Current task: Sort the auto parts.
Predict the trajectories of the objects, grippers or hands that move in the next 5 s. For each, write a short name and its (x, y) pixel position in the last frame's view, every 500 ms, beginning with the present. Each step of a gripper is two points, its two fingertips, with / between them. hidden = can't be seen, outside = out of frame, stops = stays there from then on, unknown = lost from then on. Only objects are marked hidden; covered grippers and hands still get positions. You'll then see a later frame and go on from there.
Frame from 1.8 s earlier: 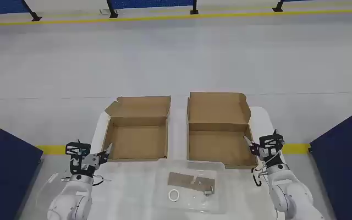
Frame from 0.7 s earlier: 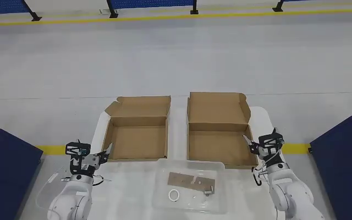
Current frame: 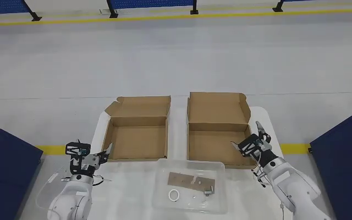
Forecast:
robot's right gripper: (230, 143)/(259, 122) (226, 146)/(252, 120) (220, 151)/(237, 119) (217, 164)/(227, 129) (217, 167)/(224, 131) (211, 179)/(211, 143) (210, 182)/(206, 147) (208, 181)/(203, 146) (207, 183)/(202, 148) (208, 194)/(207, 158) (209, 198)/(208, 162)

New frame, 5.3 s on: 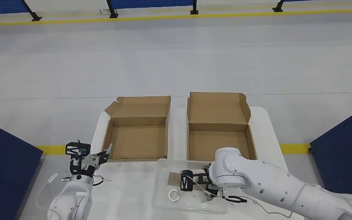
robot's right gripper: (208, 202)/(207, 166) (208, 205)/(207, 168) (208, 208)/(208, 172) (208, 210)/(208, 174) (209, 210)/(209, 175) (208, 211)/(208, 176) (208, 208)/(208, 181) (208, 202)/(208, 186) (207, 201)/(206, 183) (205, 200)/(204, 184) (205, 196)/(205, 188)

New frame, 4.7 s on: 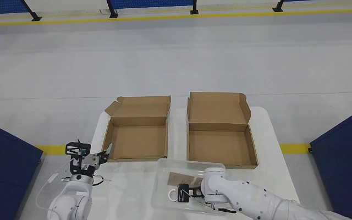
robot's right gripper: (205, 200)/(205, 185) (205, 196)/(205, 189) (206, 194)/(206, 193) (207, 202)/(207, 183) (209, 200)/(209, 185) (207, 199)/(206, 186) (207, 194)/(206, 189) stops

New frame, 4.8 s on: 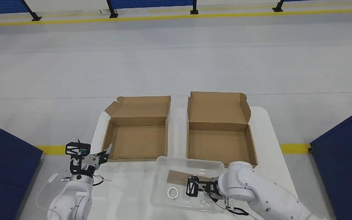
silver metal bracket with pin: (207, 191) (206, 191) (205, 191) (207, 190) (205, 189) (204, 188) (204, 186) (209, 179) (210, 176) (209, 173) (211, 168)
robot's right gripper: (206, 195)/(207, 190) (203, 196)/(203, 191) (202, 195)/(203, 190) (204, 194)/(204, 190) (203, 192)/(203, 188) (202, 192)/(202, 189) (203, 187)/(202, 184) (210, 177)/(209, 175) (211, 176)/(210, 173) (209, 174)/(208, 172) (213, 162)/(211, 161)

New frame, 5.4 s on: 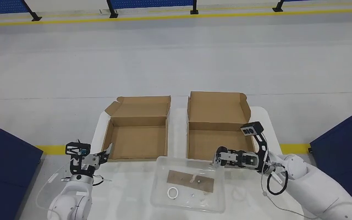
silver metal bracket with pin: (215, 161) (219, 159) (222, 156) (225, 155) (229, 152) (234, 144) (232, 137) (232, 132) (234, 119) stops
robot's right gripper: (219, 155)/(216, 155) (222, 153)/(219, 153) (227, 149)/(223, 150) (231, 149)/(227, 149) (233, 144)/(228, 144) (245, 135)/(238, 136) (240, 129)/(233, 130) (238, 122)/(231, 124) (244, 106)/(235, 109) (246, 103)/(237, 107) (230, 110)/(223, 112)

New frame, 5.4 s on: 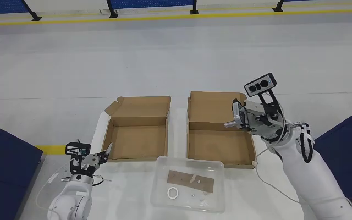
silver metal bracket with pin: (235, 117) (240, 116) (245, 116) (241, 119) (236, 119) (237, 129) (238, 137) (237, 138) (240, 143) (239, 144) (238, 146)
robot's right gripper: (243, 105)/(234, 108) (259, 100)/(249, 105) (254, 103)/(244, 107) (250, 107)/(241, 110) (244, 108)/(236, 111) (243, 122)/(238, 124) (244, 130)/(240, 131) (241, 131)/(238, 132) (244, 139)/(242, 140) (243, 141)/(242, 142) (238, 140)/(238, 142)

